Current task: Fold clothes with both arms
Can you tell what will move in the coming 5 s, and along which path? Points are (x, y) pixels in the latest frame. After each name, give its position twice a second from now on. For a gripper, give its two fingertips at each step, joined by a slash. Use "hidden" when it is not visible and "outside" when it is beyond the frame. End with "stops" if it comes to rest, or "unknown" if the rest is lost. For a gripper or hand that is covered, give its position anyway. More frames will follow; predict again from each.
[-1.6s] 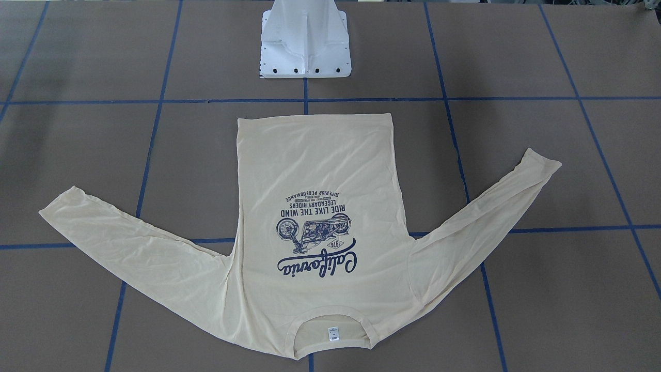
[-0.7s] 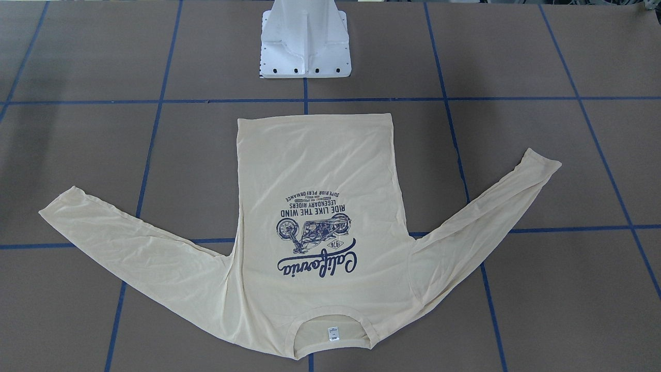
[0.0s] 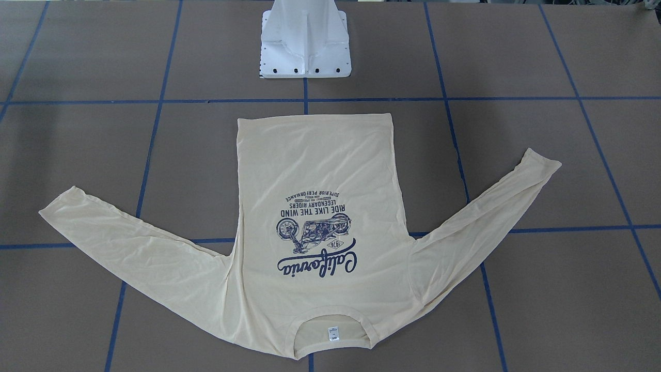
robot's right gripper: outside outside outside (40, 219)/(1, 226) (52, 218)/(20, 225) (57, 215)/(29, 221) (51, 213)/(31, 217) (49, 214)/(36, 217) (51, 215)/(39, 218) (47, 214)/(46, 215) (62, 215)/(61, 215)

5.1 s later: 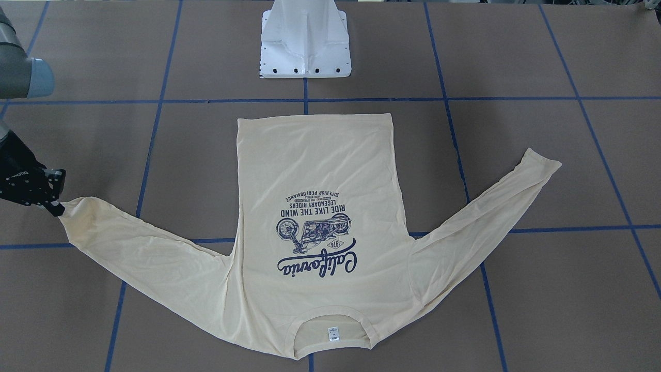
cream long-sleeve printed shirt: (309, 244) (321, 244) (332, 244) (340, 243) (343, 242) stops
robot's left gripper: outside outside outside outside outside outside outside outside outside/(643, 143) (652, 153)/(609, 139) (627, 159)/(587, 148)
robot's right gripper: (66, 215)/(65, 215) (147, 229)/(147, 229) (258, 252)/(257, 252) (352, 244)/(352, 244) (406, 226)/(406, 226) (416, 234)/(415, 234) (429, 238)/(415, 237) (440, 231)/(392, 227) (367, 223)/(320, 222) (239, 195)/(192, 201) (147, 167)/(97, 176)

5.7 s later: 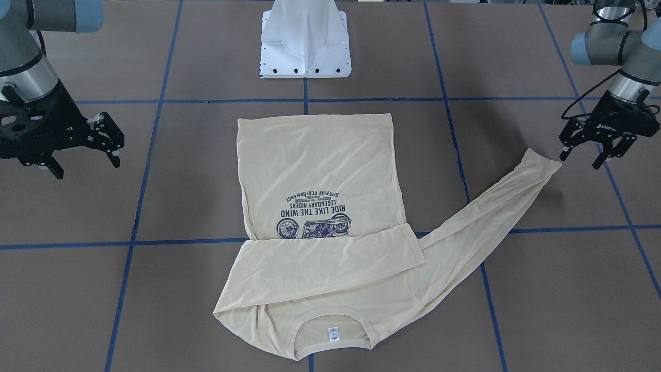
cream long-sleeve printed shirt: (345, 241) (345, 241) (345, 241) (345, 241) (344, 241) (340, 241) (336, 242) (332, 242) (329, 242) stops
robot's left gripper: (586, 173)/(555, 165) (569, 174)/(545, 167) (563, 174)/(547, 169) (560, 173)/(549, 170) (548, 167)/(548, 167) (537, 171)/(537, 171) (483, 194)/(483, 194) (418, 210)/(418, 210) (307, 235)/(307, 235) (242, 251)/(242, 251) (249, 265)/(226, 267)

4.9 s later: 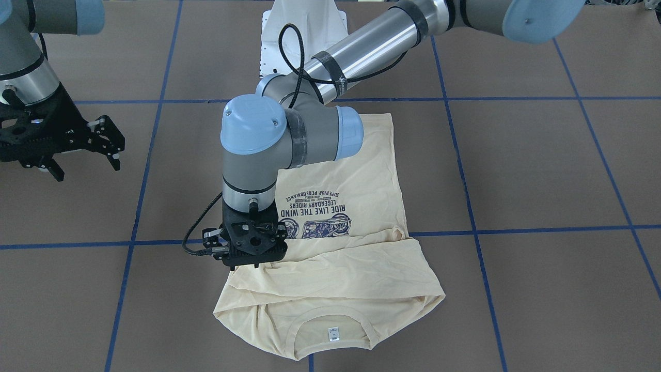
robot's left gripper: (244, 265)/(230, 266) (259, 254)/(210, 257) (331, 205)/(288, 198) (385, 150)/(347, 139) (387, 133)/(353, 127) (387, 125)/(356, 121) (393, 126)/(365, 124) (392, 129)/(369, 127) (388, 128)/(371, 127) (392, 127)/(376, 126) (393, 125)/(380, 124)
robot's right gripper: (117, 168)/(65, 179) (123, 167)/(71, 177) (159, 156)/(112, 165) (219, 126)/(178, 131) (227, 119)/(188, 122) stops

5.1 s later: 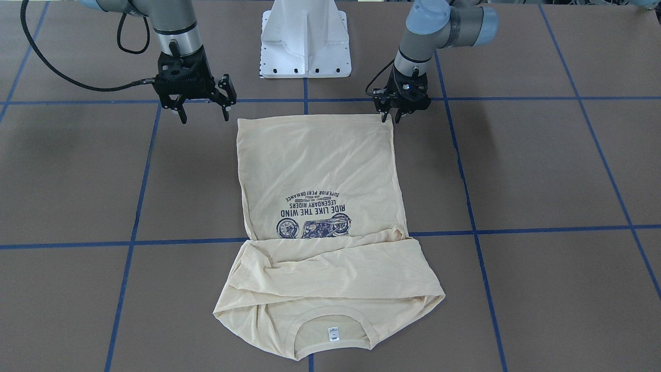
robot's left gripper: (392, 125)/(380, 124) (388, 124)/(380, 123) (383, 122)/(382, 122) stops
robot's right gripper: (226, 120)/(187, 123) (225, 121)/(187, 124) (231, 121)/(194, 122) (252, 118)/(219, 120) (249, 120)/(227, 122) (247, 122)/(230, 123) (246, 123)/(231, 123) (244, 123)/(233, 123) (245, 123)/(234, 124) (246, 124)/(236, 124) (241, 125)/(239, 125)

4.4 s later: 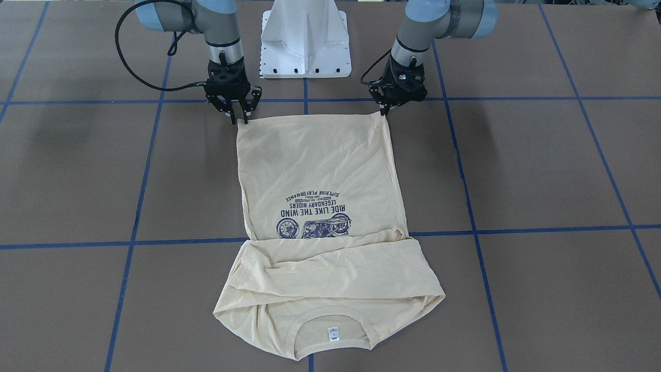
cream long-sleeve printed shirt: (324, 241) (324, 240) (324, 234) (317, 182) (312, 139) (315, 146) (317, 152) (318, 161) (319, 174) stops
robot's left gripper: (381, 118)/(380, 118) (380, 118)/(380, 118) (378, 114)/(378, 114) (377, 86)/(377, 86) (376, 13)/(376, 12) (373, 20)/(372, 20) (376, 67)/(376, 67) (387, 101)/(386, 101) (389, 137)/(388, 137) (395, 169)/(394, 169) (401, 189)/(401, 189)
robot's right gripper: (247, 123)/(236, 124) (242, 125)/(238, 125) (242, 121)/(242, 121) (233, 79)/(233, 79) (227, 25)/(227, 25) (226, 41)/(226, 42) (243, 82)/(243, 82) (247, 109)/(247, 109) (240, 138)/(240, 138) (238, 172)/(238, 172) (235, 200)/(234, 200)

